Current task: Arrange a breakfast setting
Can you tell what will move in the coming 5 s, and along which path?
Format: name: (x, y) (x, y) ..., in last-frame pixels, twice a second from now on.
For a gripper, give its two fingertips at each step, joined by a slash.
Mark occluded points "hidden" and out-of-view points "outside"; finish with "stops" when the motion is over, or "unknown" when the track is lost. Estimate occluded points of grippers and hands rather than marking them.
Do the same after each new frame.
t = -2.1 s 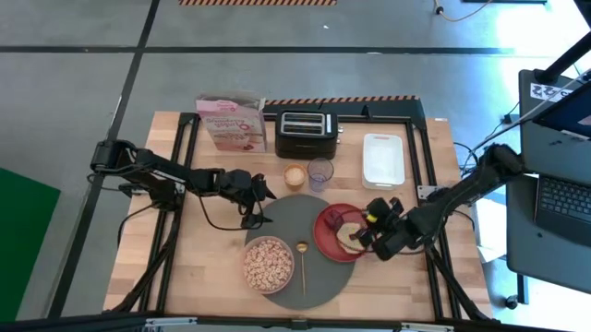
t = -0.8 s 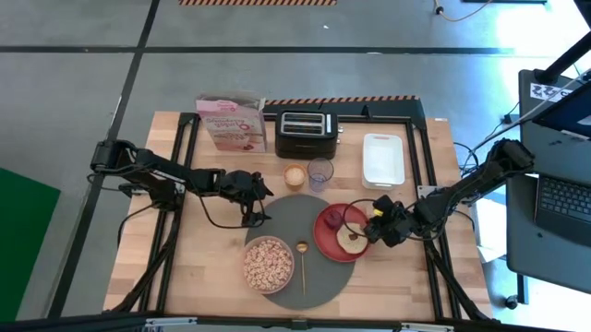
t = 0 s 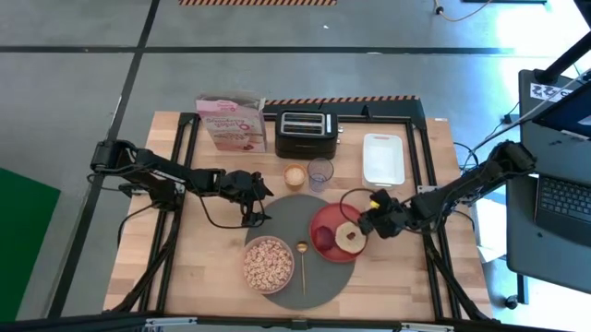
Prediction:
red plate: (338, 232) (332, 232) (327, 227) stops
bagel half: (350, 237) (343, 237) (338, 232) stops
dark red fruit piece: (324, 238) (318, 237) (313, 231) stops
robot's left gripper: (274, 196)/(272, 218) (274, 196)/(272, 218) (274, 197)/(272, 218) (274, 197)/(272, 218) (278, 209)/(272, 231) (279, 210)/(275, 232) (279, 194)/(278, 217) stops
robot's right gripper: (360, 215)/(361, 214) (355, 215)/(356, 214) (349, 210)/(350, 210) (350, 210)/(354, 208) (329, 215)/(332, 209) (314, 239)/(315, 225) (318, 244)/(317, 228) (315, 241)/(315, 225) (313, 236)/(313, 223) (312, 234)/(312, 228) (312, 232)/(312, 229)

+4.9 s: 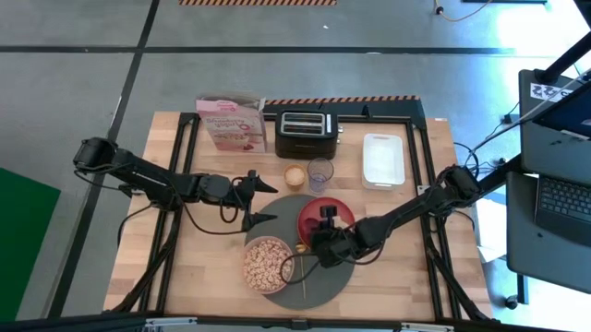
robot's right gripper: (313, 233)/(313, 228) (311, 233)/(311, 230) (314, 239)/(313, 225) (311, 236)/(312, 222) (308, 228)/(309, 220) (309, 228)/(309, 222) (314, 227)/(315, 220) (314, 224)/(316, 218) (314, 220)/(315, 214) (314, 214)/(315, 211) (317, 216)/(318, 212)

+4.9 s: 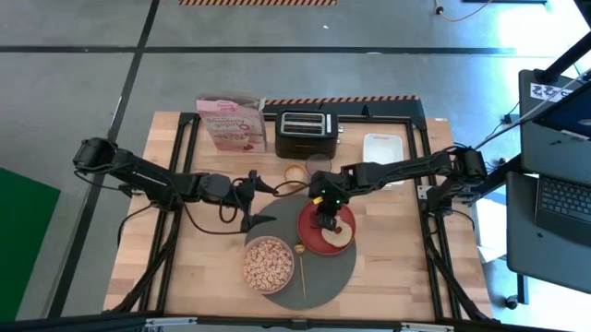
robot's left gripper: (279, 194)/(277, 218) (279, 193)/(277, 218) (279, 193)/(277, 218) (275, 184)/(272, 208) (260, 134)/(258, 154) (228, 143)/(220, 165) (238, 158)/(236, 174) (239, 161)/(241, 176) (241, 168)/(244, 183) stops
robot's right gripper: (317, 215)/(318, 212) (317, 213)/(318, 210) (316, 210)/(317, 207) (316, 181)/(317, 177) (323, 161)/(324, 156) (388, 148)/(390, 144) (404, 144)/(406, 141) (387, 163)/(389, 159) (373, 190)/(374, 187) stops

